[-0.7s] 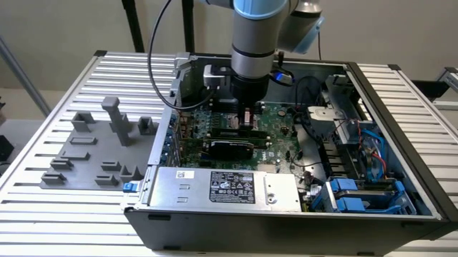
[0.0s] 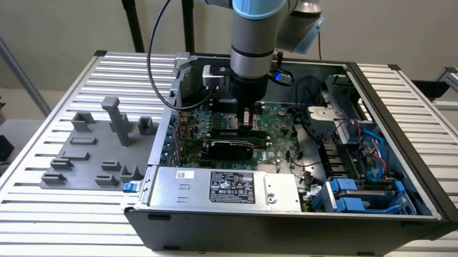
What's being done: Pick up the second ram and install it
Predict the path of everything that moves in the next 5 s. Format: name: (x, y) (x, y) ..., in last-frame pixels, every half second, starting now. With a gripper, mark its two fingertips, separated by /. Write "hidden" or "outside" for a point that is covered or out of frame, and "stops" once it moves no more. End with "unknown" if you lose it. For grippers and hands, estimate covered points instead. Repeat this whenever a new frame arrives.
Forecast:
gripper: (242, 134)/(242, 134) (242, 134)/(242, 134) (242, 118)/(243, 144) (243, 114)/(243, 140) (243, 111)/(244, 138) (243, 128)/(243, 128) (243, 128)/(243, 128) (243, 127)/(243, 127) (242, 128)/(242, 128) (242, 130)/(242, 130) (241, 133)/(241, 133)

